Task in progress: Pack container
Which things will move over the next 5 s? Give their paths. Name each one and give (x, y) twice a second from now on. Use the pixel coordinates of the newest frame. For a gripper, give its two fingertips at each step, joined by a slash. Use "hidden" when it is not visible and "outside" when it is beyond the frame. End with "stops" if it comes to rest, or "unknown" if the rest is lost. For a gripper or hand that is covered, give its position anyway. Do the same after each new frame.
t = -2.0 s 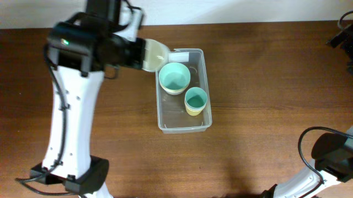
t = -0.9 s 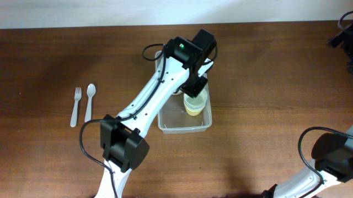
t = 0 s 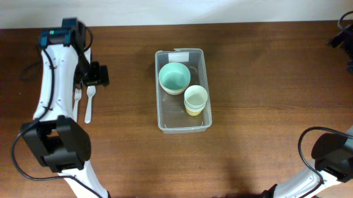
pale plastic spoon: (90, 103) (90, 103) (90, 103) (91, 103) (94, 104) (94, 86) (162, 92) hidden hidden (184, 120) (184, 120)
robot's left gripper: (76, 90)/(105, 85) (75, 98)/(101, 94) (80, 103)/(104, 100) (83, 102)/(104, 99) (92, 103)/(97, 102) (94, 83)/(96, 83) (166, 88)/(166, 89) (185, 117)/(185, 118) (183, 109)/(183, 114) (98, 82)/(125, 96) (66, 99)/(89, 97)

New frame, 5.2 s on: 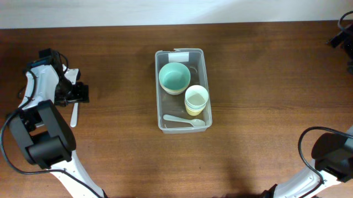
cream cup: (196, 98) (196, 98) (196, 98) (197, 97) (198, 96) (198, 95) (198, 83) stops
nested green and yellow cups: (195, 102) (195, 102) (195, 102) (195, 102) (196, 101) (197, 101) (196, 94) stops
pale plastic fork: (76, 107) (77, 107) (80, 102) (98, 98) (138, 107) (178, 115) (186, 123) stops
robot's left gripper: (69, 102)/(88, 100) (72, 104)/(85, 103) (80, 106)/(81, 106) (111, 69)/(113, 69) (189, 105)/(189, 107) (187, 113)/(186, 117) (181, 89)/(183, 116) (88, 62)/(122, 74) (129, 53)/(152, 64) (193, 49)/(200, 55) (194, 67)/(197, 69)

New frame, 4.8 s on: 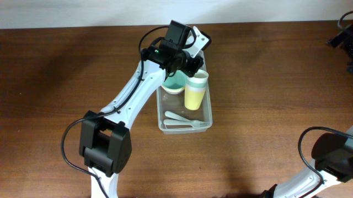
cream cup: (197, 81) (197, 82) (196, 82) (196, 82) (192, 89) (195, 101) (197, 99) stops
nested green and yellow cups: (195, 94) (195, 94) (195, 94) (196, 95) (194, 98) (194, 104) stops
robot's left gripper: (195, 58)/(202, 64) (194, 76)/(196, 78) (200, 83)/(201, 84) (190, 67)/(194, 70) (192, 79)/(193, 81) (203, 91)/(204, 92) (188, 80)/(192, 84) (72, 45)/(110, 46) (20, 57)/(58, 47) stops
robot's right gripper: (328, 43)/(346, 68) (328, 43)/(346, 68) (328, 43)/(346, 68) (328, 43)/(346, 68) (328, 43)/(346, 68) (328, 43)/(346, 68) (328, 43)/(346, 68) (328, 43)/(346, 68) (328, 43)/(346, 68) (323, 42)/(341, 66) (275, 12)/(308, 22)

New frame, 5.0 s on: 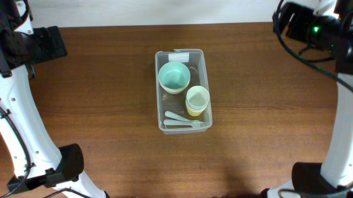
robot's left gripper: (20, 57)/(58, 47) (20, 57)/(58, 47) (20, 57)/(58, 47) (20, 58)/(58, 47) (20, 58)/(58, 47) (20, 58)/(58, 47) (20, 58)/(58, 47) (15, 45)/(52, 34) (6, 34)/(53, 32) (67, 107)/(105, 111) (92, 124)/(124, 129)
robot's right gripper: (275, 12)/(308, 22) (272, 10)/(313, 0) (274, 46)/(317, 35) (258, 107)/(294, 101) (251, 129)/(283, 124) (247, 132)/(278, 128) stops

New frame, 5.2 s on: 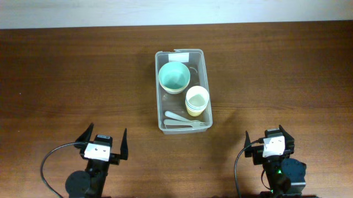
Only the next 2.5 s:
robot's left gripper: (93, 124)/(124, 129) (87, 124)/(118, 125) stops

